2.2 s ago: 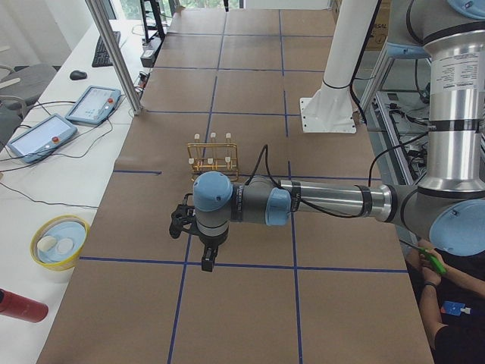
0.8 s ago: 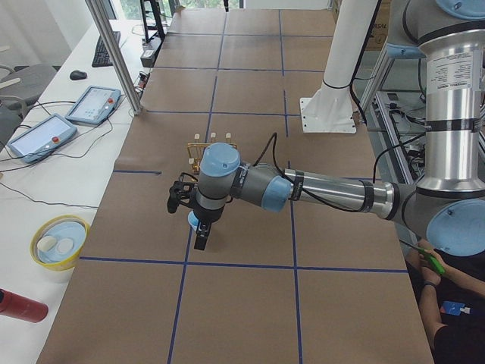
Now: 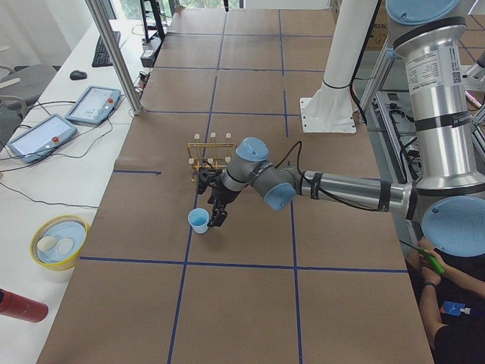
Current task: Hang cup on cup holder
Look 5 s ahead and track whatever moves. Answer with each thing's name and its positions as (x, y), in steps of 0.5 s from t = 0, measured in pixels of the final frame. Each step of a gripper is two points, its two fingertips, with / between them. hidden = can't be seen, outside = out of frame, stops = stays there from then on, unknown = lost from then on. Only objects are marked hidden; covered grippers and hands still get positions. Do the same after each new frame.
robot's left gripper: (210, 225)/(210, 204) (222, 215)/(216, 196) (222, 214)/(214, 196) (219, 223)/(210, 204) (216, 224)/(207, 206) (211, 225)/(203, 207) (208, 230)/(199, 212) (206, 230)/(198, 213) (207, 233)/(198, 216) (207, 236)/(199, 219) (206, 237)/(197, 220)

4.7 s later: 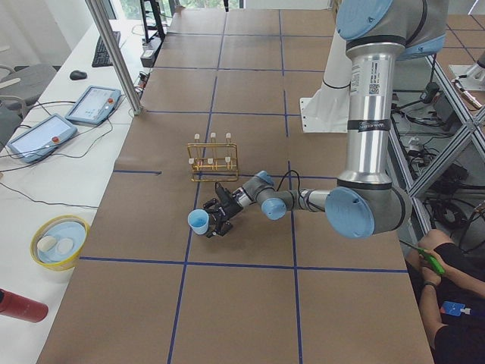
light blue cup: (199, 221) (198, 222) (198, 222) (197, 225) (196, 216) (195, 201) (194, 187) (203, 175) (213, 163) (223, 151) (228, 149)
robot's left gripper: (207, 236)/(198, 220) (204, 237)/(196, 220) (201, 237)/(192, 220) (200, 239)/(191, 222) (190, 232)/(183, 219) (183, 218)/(178, 202) (189, 197)/(185, 178) (201, 178)/(195, 162) (212, 160)/(204, 151) (223, 149)/(214, 147) (224, 145)/(216, 151)

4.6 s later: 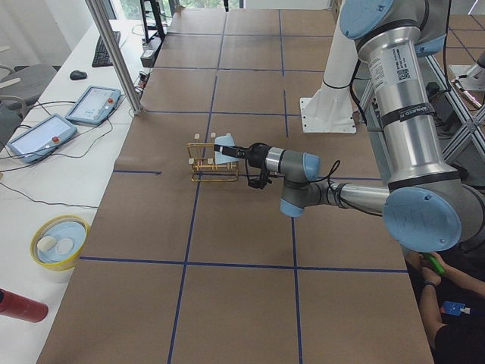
light blue cup: (225, 149) (228, 149) (231, 148) (232, 146) (232, 144) (228, 144) (224, 144) (221, 147) (223, 152) (225, 158) (227, 164)
robot's left gripper: (223, 148)/(214, 147) (225, 145)/(217, 152) (228, 144)/(224, 155) (227, 142)/(224, 154) (227, 139)/(224, 151) (226, 139)/(223, 151) (220, 140)/(217, 151) (217, 142)/(213, 153) (217, 144)/(214, 154) (220, 140)/(215, 154) (219, 130)/(213, 144)

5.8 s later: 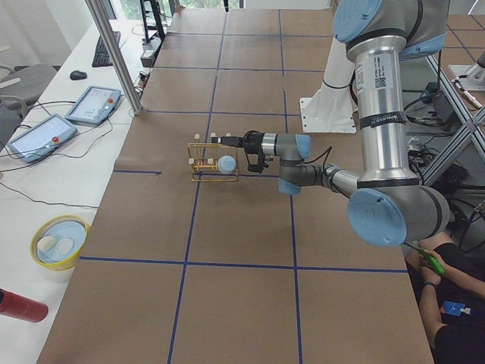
robot's left gripper: (221, 142)/(212, 140) (216, 156)/(206, 140) (205, 176)/(196, 153) (189, 192)/(183, 166) (191, 214)/(187, 188) (198, 236)/(200, 211) (210, 259)/(217, 234) (220, 267)/(225, 240) (233, 272)/(235, 245) (233, 264)/(236, 236) (232, 260)/(236, 233)

